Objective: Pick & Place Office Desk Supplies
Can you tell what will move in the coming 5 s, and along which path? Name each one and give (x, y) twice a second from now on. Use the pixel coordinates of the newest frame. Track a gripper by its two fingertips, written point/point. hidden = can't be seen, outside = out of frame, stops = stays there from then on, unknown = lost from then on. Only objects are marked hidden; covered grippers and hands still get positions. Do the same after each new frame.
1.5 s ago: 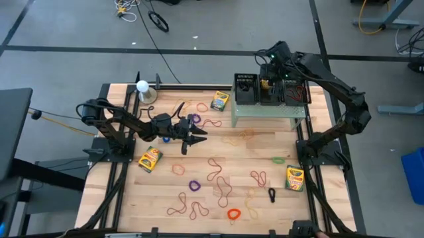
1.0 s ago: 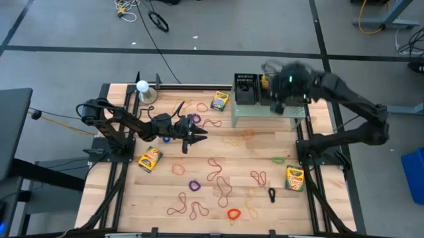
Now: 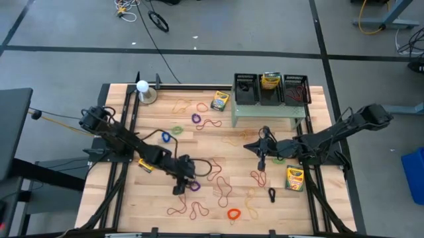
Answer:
purple hair tie: (194, 186) (200, 168) (206, 150) (212, 132) (212, 134) (213, 134) (214, 135) (224, 118) (233, 102) (241, 92) (244, 92)
robot's left gripper: (194, 178)/(193, 184) (195, 176)/(195, 179) (211, 151)/(211, 151) (211, 127)/(211, 128) (212, 129)/(212, 130) (213, 129)/(213, 130) (213, 131)/(214, 132) (211, 132)/(213, 139) (202, 133)/(202, 138) (205, 128)/(206, 133) (204, 126)/(205, 131)
robot's right gripper: (244, 146)/(244, 146) (243, 146)/(243, 146) (242, 141)/(242, 141) (231, 143)/(233, 140) (218, 141)/(222, 136) (216, 139)/(218, 135) (213, 136)/(215, 133) (215, 137)/(215, 136) (233, 113)/(234, 112) (244, 85)/(245, 84) (244, 85)/(250, 80)

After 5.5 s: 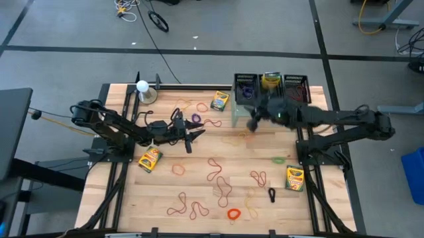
red rubber band: (214, 169) (214, 169) (214, 169) (214, 169) (215, 169) (215, 169) (219, 164) (223, 160) stops
robot's left gripper: (203, 124)/(205, 130) (205, 130)/(206, 136) (210, 147)/(210, 150) (209, 157)/(209, 161) (218, 164)/(218, 170) (217, 165)/(216, 166) (223, 160)/(223, 160) (224, 154)/(224, 154) (224, 153)/(224, 153) (223, 152)/(224, 153) (222, 149)/(223, 153)
robot's right gripper: (244, 106)/(246, 103) (241, 133)/(242, 131) (242, 134)/(242, 133) (242, 134)/(242, 133) (242, 135)/(242, 133) (242, 135)/(242, 134) (240, 141)/(240, 140) (230, 157)/(230, 151) (224, 161)/(224, 154) (223, 155)/(223, 154) (223, 154)/(223, 153)

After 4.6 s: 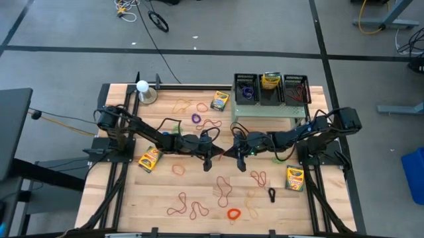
red rubber band: (221, 157) (223, 158) (224, 159) (225, 161) (226, 160) (227, 159) (231, 155) hidden hidden hidden hidden
robot's left gripper: (223, 151)/(224, 152) (222, 149)/(222, 153) (222, 150)/(222, 150) (223, 149)/(223, 150) (218, 151)/(218, 151) (209, 145)/(209, 145) (209, 139)/(209, 139) stops
robot's right gripper: (223, 154)/(223, 154) (223, 154)/(223, 153) (224, 159)/(224, 153) (219, 156)/(220, 149) (226, 161)/(226, 156) (227, 159)/(227, 159) (236, 148)/(236, 147) (287, 93)/(288, 93) (302, 81)/(302, 81) (299, 87)/(304, 84) (302, 88)/(304, 87)

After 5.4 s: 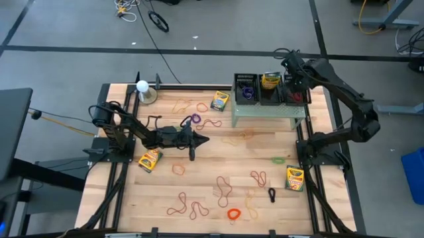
robot's left gripper: (209, 139)/(209, 139) (209, 139)/(209, 139) (209, 141)/(210, 141) (209, 141)/(210, 142) (209, 141)/(209, 141) (206, 139)/(206, 139) (182, 139)/(183, 140) (179, 133)/(179, 133) (164, 137)/(167, 141) (161, 133)/(165, 137) (166, 126)/(169, 131)
robot's right gripper: (294, 89)/(295, 89) (292, 85)/(302, 82) (292, 71)/(304, 71) (287, 73)/(290, 72) (256, 113)/(256, 112) (241, 135)/(241, 135) stops

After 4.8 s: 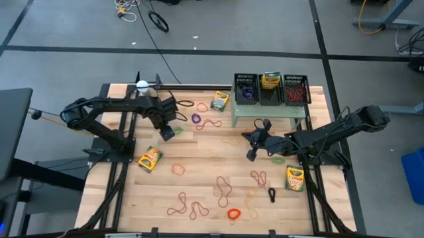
blue hair tie: hidden hidden hidden (195, 135) (214, 134) (218, 133) (221, 130) (226, 125) (235, 104) (241, 85) hidden
robot's left gripper: (165, 129)/(168, 134) (165, 129)/(168, 134) (169, 131)/(169, 131) (198, 134)/(198, 134) (215, 132)/(216, 132) (217, 129)/(217, 130) (218, 132)/(218, 132) (208, 128)/(209, 132) (204, 128)/(205, 134) stops
robot's right gripper: (241, 134)/(242, 133) (242, 133)/(242, 132) (242, 133)/(242, 132) (237, 137)/(237, 136) (228, 140)/(228, 139) (226, 141)/(230, 134) (217, 139)/(220, 135) (223, 134)/(224, 133) (241, 93)/(242, 92) (245, 87)/(248, 85) (245, 86)/(252, 81)

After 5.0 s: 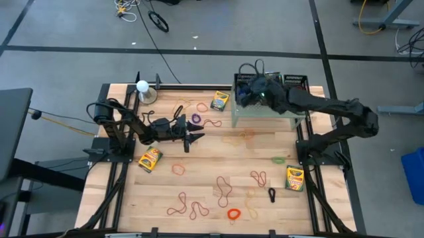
robot's right gripper: (245, 86)/(252, 81) (239, 133)/(239, 132) (232, 148)/(233, 147) (231, 145)/(234, 139) (230, 144)/(233, 141) (233, 149)/(233, 149) (236, 148)/(237, 146) (239, 148)/(239, 143) (238, 148)/(238, 148) (239, 154)/(239, 154) (240, 148)/(240, 145)

